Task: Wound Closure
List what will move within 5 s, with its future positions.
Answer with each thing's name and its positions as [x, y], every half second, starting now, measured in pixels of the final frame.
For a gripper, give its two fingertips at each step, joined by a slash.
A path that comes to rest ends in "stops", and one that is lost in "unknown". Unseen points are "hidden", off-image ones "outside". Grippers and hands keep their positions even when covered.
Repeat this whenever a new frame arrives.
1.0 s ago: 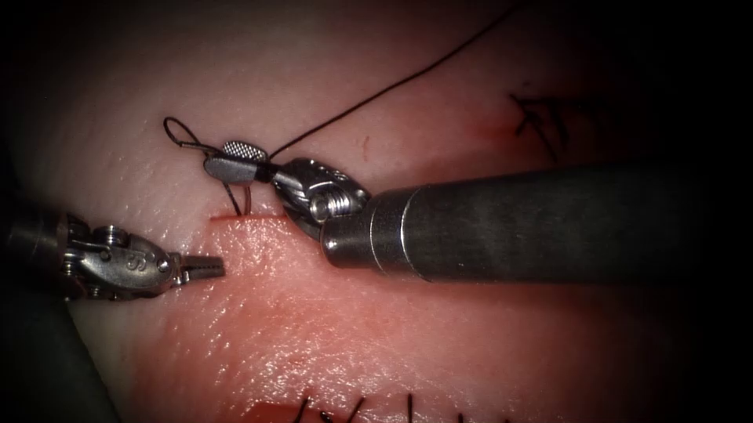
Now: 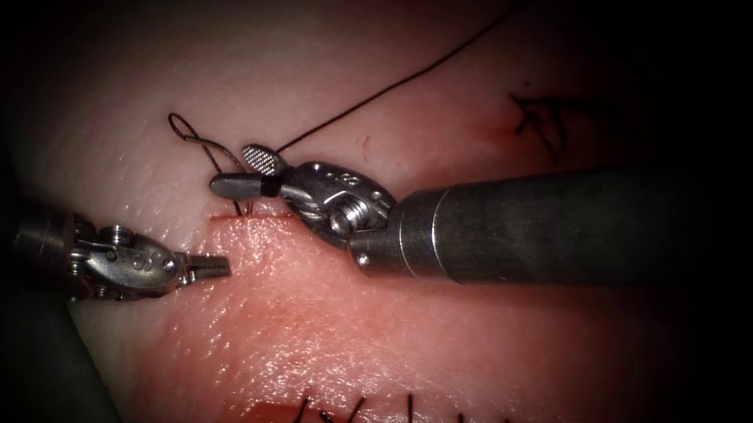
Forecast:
curved suture needle: [232, 172] [233, 171] [234, 170] [237, 169] [245, 167] [244, 172] [254, 175] [234, 176] [240, 172] [225, 173] [218, 202]
left gripper: [227, 261]/[231, 273] [225, 263]/[228, 275] [223, 266]/[226, 277] [220, 269]/[222, 281] [220, 281]/[222, 293] [214, 295]/[216, 308] [214, 295]/[216, 307] [219, 304]/[220, 317] [225, 301]/[226, 313] [232, 296]/[233, 309] [229, 302]/[230, 314]
right gripper: [211, 184]/[244, 150] [213, 172]/[239, 145] [215, 159]/[235, 140] [224, 156]/[238, 143] [219, 149]/[227, 133] [216, 153]/[219, 137] [221, 147]/[224, 133] [204, 149]/[206, 134] [212, 130]/[213, 115] [193, 127]/[194, 114] [186, 148]/[189, 137]

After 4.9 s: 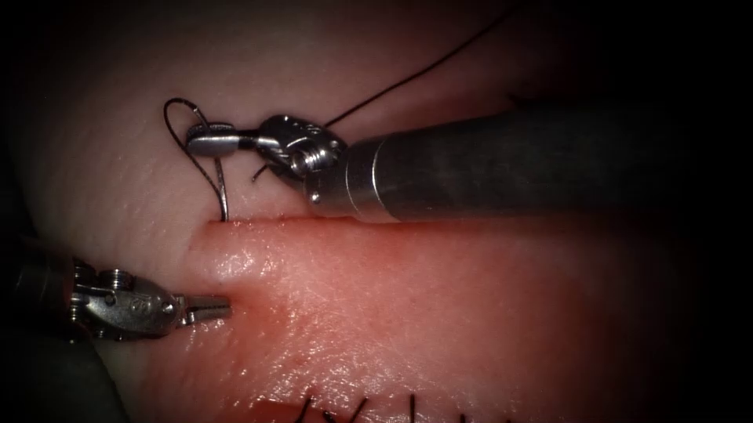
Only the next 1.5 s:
curved suture needle: [219, 199] [215, 217] [211, 244] [214, 253]
right gripper: [187, 145]/[189, 133] [184, 163]/[187, 153] [181, 206]/[186, 197] [192, 219]/[195, 213]

